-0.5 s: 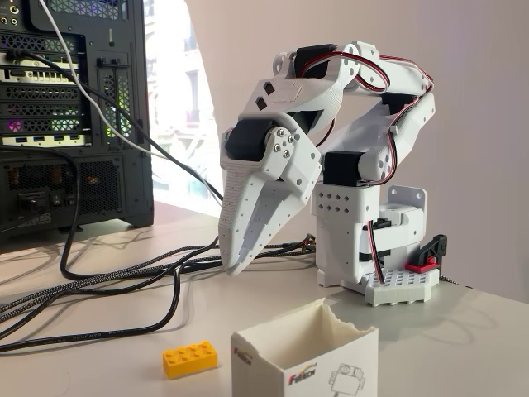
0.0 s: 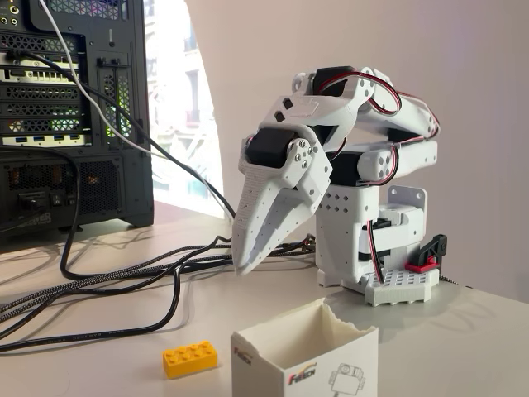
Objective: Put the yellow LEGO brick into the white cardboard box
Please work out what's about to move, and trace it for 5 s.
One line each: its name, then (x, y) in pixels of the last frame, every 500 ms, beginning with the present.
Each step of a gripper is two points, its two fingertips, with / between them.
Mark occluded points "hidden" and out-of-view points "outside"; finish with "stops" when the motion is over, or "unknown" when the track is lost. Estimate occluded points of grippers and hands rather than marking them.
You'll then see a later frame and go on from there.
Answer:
yellow LEGO brick: (190, 360) (190, 360) (190, 360) (190, 360) (190, 360) (190, 360) (190, 361) (189, 361) (193, 371) (177, 291) (230, 269)
gripper: (237, 268)/(237, 268) (232, 261)/(232, 261) (221, 241)/(221, 241) (200, 263)/(194, 261) (228, 312)/(162, 290) (220, 348)/(169, 315) (212, 383)/(174, 349) (213, 383)/(191, 363) (215, 379)/(201, 369) (198, 299)/(175, 294) (291, 292)/(259, 288)

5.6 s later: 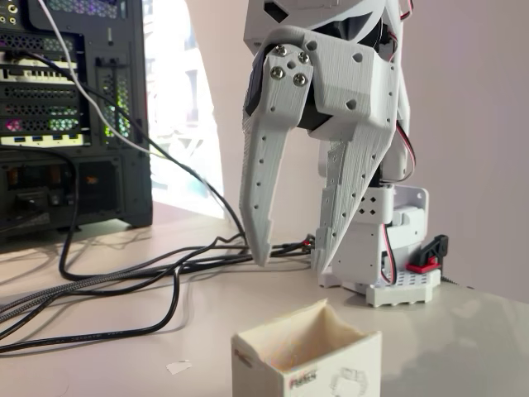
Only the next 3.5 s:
gripper: (311, 277)/(266, 271) (281, 258)/(281, 258) (162, 240)/(162, 240) (215, 221)/(215, 221) (229, 247)/(229, 247) (233, 260)/(233, 260) stops

